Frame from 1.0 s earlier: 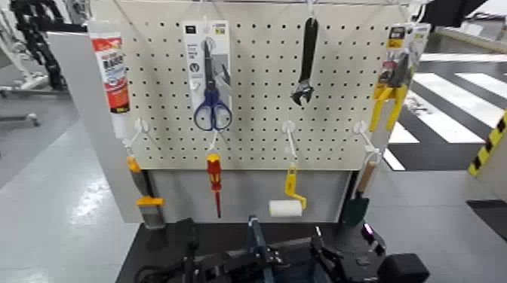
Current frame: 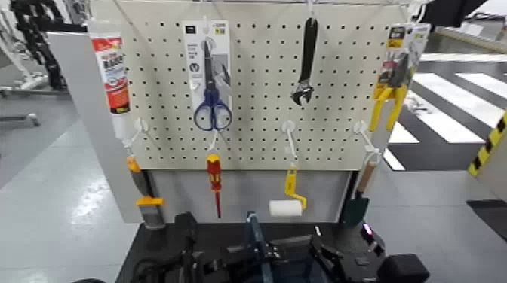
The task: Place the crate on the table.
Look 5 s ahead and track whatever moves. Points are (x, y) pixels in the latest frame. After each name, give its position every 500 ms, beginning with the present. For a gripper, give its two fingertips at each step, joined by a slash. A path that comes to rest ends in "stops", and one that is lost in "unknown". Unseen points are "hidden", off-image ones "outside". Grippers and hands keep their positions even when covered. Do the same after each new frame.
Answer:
dark blue crate with handle: (264, 274) (257, 271) (250, 268) (248, 267) stops
robot's left gripper: (282, 253)/(281, 252) (273, 250)/(273, 249) (265, 244)/(265, 243) (261, 239)/(261, 238) (262, 240)/(261, 239) (261, 241)/(261, 240) (256, 243)/(255, 229) (244, 249)/(244, 230) (205, 237)/(224, 227) (181, 225)/(211, 227) (152, 228)/(193, 235)

